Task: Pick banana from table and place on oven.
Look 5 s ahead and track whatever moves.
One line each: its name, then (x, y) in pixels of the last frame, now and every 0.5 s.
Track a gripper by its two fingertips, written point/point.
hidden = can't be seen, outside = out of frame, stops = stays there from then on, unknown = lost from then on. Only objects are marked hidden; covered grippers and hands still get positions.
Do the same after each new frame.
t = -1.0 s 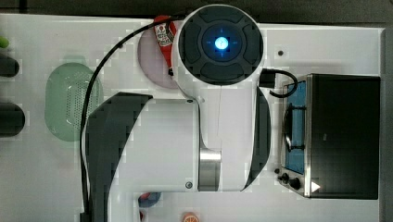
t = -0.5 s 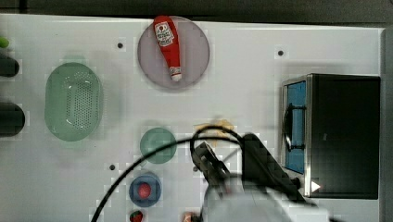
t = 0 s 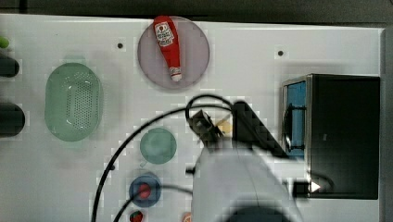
peeled yellow toy banana: (216, 129) hidden (216, 129) (216, 129) (216, 129) (219, 125) (223, 119) (254, 102) (311, 130) (344, 153) hidden
gripper: (234, 160)/(206, 125) (221, 145)/(203, 121) (221, 139)/(206, 117) (225, 147)/(211, 127) (219, 140)/(213, 131) (219, 132)/(214, 124) (225, 129)/(218, 118) (263, 110)/(254, 97) (329, 142)/(321, 130) (355, 164)/(347, 154) (345, 145)/(333, 130)

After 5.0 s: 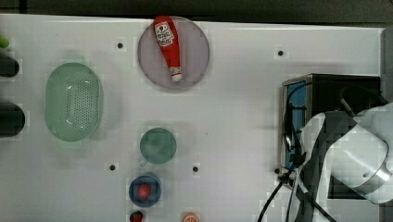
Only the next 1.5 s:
gripper: (344, 144)/(332, 128) (353, 150)/(329, 124) (309, 132)/(281, 107) (191, 154)/(154, 124)

